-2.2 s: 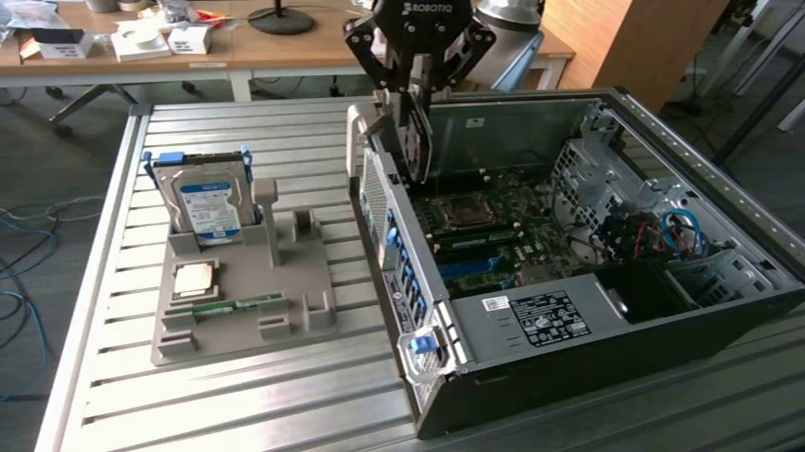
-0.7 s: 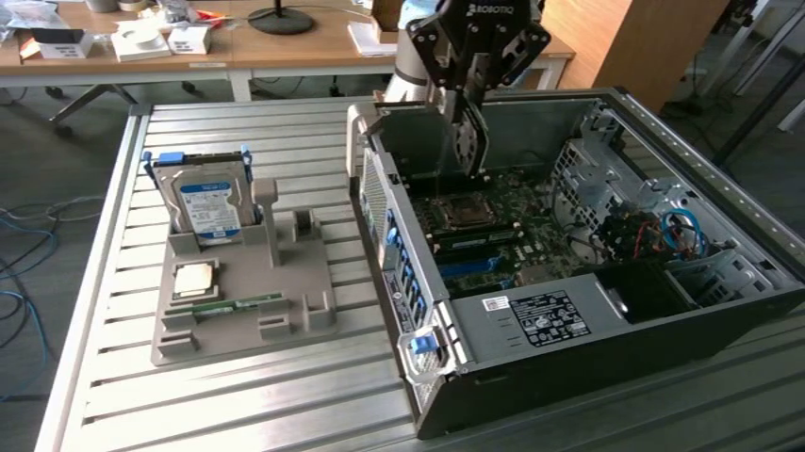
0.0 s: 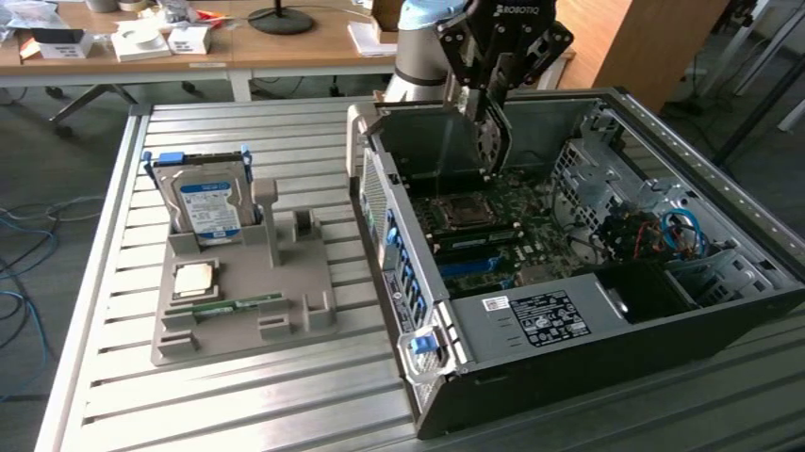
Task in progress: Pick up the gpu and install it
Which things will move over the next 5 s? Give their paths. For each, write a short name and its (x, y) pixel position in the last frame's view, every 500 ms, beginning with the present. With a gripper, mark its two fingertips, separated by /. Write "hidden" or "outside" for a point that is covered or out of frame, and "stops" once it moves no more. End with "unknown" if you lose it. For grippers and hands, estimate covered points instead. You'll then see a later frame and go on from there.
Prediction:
green graphics card: (485, 121) (500, 118) (516, 116) (532, 114) (546, 112) (557, 111) (563, 110) (567, 110) stops
gripper: (492, 115)/(477, 115) (507, 113)/(493, 114) (523, 111)/(509, 112) (538, 110)/(525, 110) (553, 108)/(539, 109) (565, 107)/(552, 108) (567, 107)/(554, 108) (574, 106)/(561, 107) (581, 105)/(568, 106) stops

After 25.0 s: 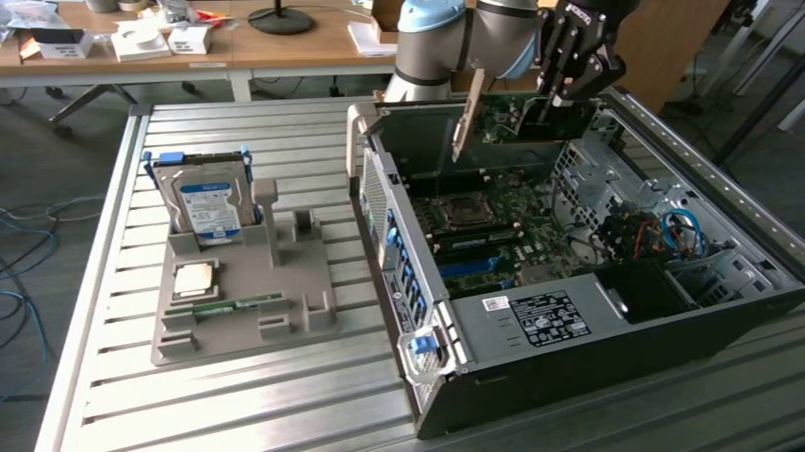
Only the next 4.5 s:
green graphics card: (525, 117) (520, 118) (516, 118) (512, 119) (509, 122) (508, 124) (507, 126) stops
gripper: (541, 109)/(548, 117) (536, 109)/(543, 118) (531, 109)/(537, 118) (529, 110)/(535, 119) (527, 112)/(533, 121) (525, 116)/(531, 125) (524, 116)/(530, 125) (524, 117)/(530, 126) (523, 121)/(529, 130) (522, 123)/(528, 132)

